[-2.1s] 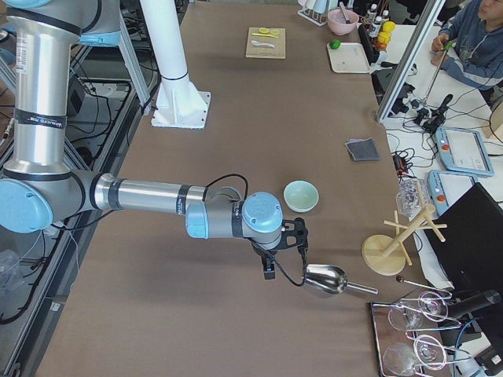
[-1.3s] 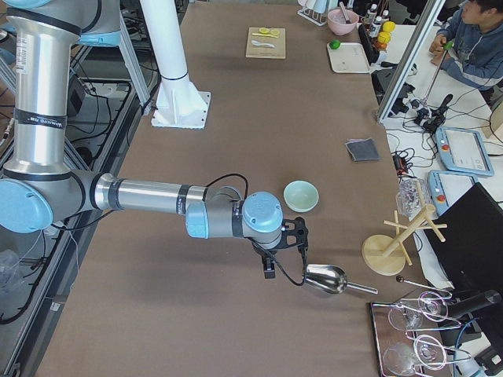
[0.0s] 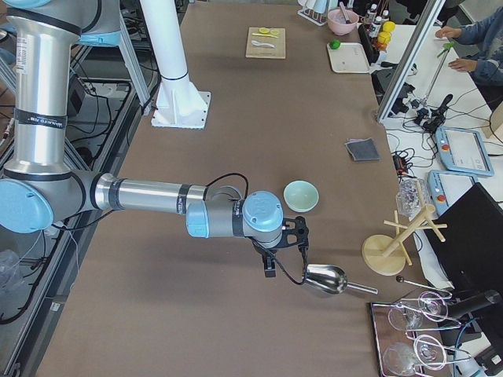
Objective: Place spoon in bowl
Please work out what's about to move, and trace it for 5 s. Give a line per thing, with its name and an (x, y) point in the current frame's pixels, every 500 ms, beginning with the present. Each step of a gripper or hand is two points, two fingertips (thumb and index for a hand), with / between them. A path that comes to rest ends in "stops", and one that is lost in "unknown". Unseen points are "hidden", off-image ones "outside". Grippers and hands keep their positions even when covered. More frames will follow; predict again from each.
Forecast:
light green bowl: (301, 196) (301, 196) (301, 196) (301, 196) (301, 196) (301, 196) (300, 194) (292, 170) (283, 147) (274, 123) (261, 111)
left gripper: (270, 276)/(271, 270) (276, 264)/(277, 258) (282, 251)/(282, 246) (287, 240)/(287, 234) (290, 233)/(291, 227) (293, 226)/(294, 220) (294, 217)/(295, 211) (285, 189)/(286, 184) (275, 161)/(276, 158) (265, 134)/(266, 131) (252, 121)/(253, 119)
right gripper: outside outside outside outside outside outside outside outside outside (268, 20)/(269, 18) (266, 31)/(266, 29)
hand on the left: (444, 35)/(436, 35) (453, 43)/(445, 44) (463, 50)/(454, 53) (470, 56)/(462, 59) (472, 54)/(463, 57) (474, 52)/(465, 55) (475, 50)/(466, 54) (471, 52)/(464, 56) (466, 55)/(461, 58) (462, 57)/(458, 61) (462, 53)/(457, 58)
hand on the right: (457, 60)/(449, 64) (467, 66)/(458, 71) (476, 73)/(467, 77) (484, 77)/(475, 81) (485, 75)/(476, 79) (486, 73)/(478, 77) (487, 71)/(479, 75) outside outside outside outside

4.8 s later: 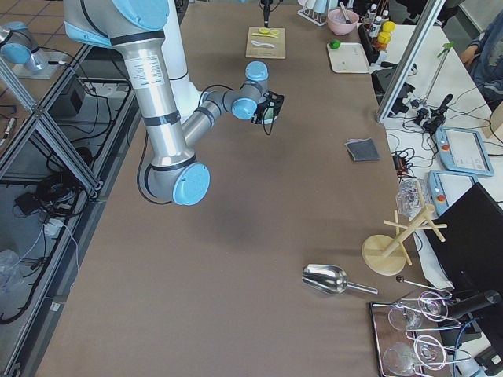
light green bowl: (264, 113) (258, 109) (251, 105) (249, 107) (249, 108) (249, 108) (249, 108) (249, 108) hidden hidden (249, 108)
white spoon: (263, 44) (263, 44) (263, 44) (263, 44) (263, 44) (264, 44) (265, 46) (269, 60) (253, 84) (253, 94) (255, 103)
left gripper: (255, 123)/(256, 121) (248, 118)/(250, 116) (242, 113)/(244, 112) (240, 114)/(243, 112) (241, 113)/(243, 111) (241, 112)/(244, 109) (243, 112)/(246, 109) (257, 125)/(259, 123) (269, 149)/(271, 146) (273, 161)/(274, 158) (276, 173)/(277, 169)
right gripper: (266, 27)/(266, 25) (266, 36)/(266, 33) (266, 44)/(266, 41) (266, 46)/(266, 43) (267, 46)/(267, 44) (267, 46)/(267, 44) (268, 47)/(268, 46) (272, 61)/(272, 60) (260, 84)/(260, 82) (262, 82)/(262, 80) (266, 77)/(266, 74)
hand on the left: (464, 55)/(460, 61) (459, 51)/(455, 55) (455, 47)/(449, 49) (454, 45)/(447, 47) (452, 44)/(445, 46) (450, 43)/(442, 44) stops

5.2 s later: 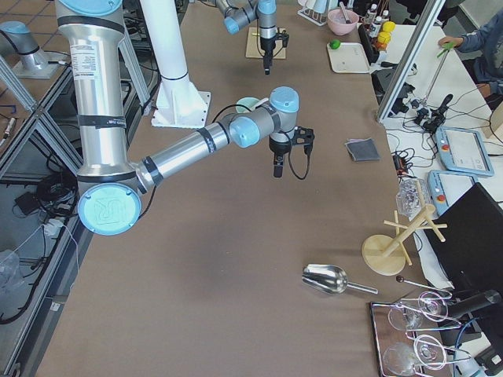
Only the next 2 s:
left gripper: (277, 177)/(278, 173) (291, 208)/(292, 203) (292, 223)/(293, 218) (292, 236)/(292, 230) (291, 247)/(292, 242)
right gripper: (267, 75)/(267, 71) (278, 36)/(278, 34) outside outside outside
hand on the left: (447, 42)/(438, 43) (447, 42)/(438, 43) (448, 35)/(440, 37) (449, 28)/(441, 31) (450, 22)/(442, 24)

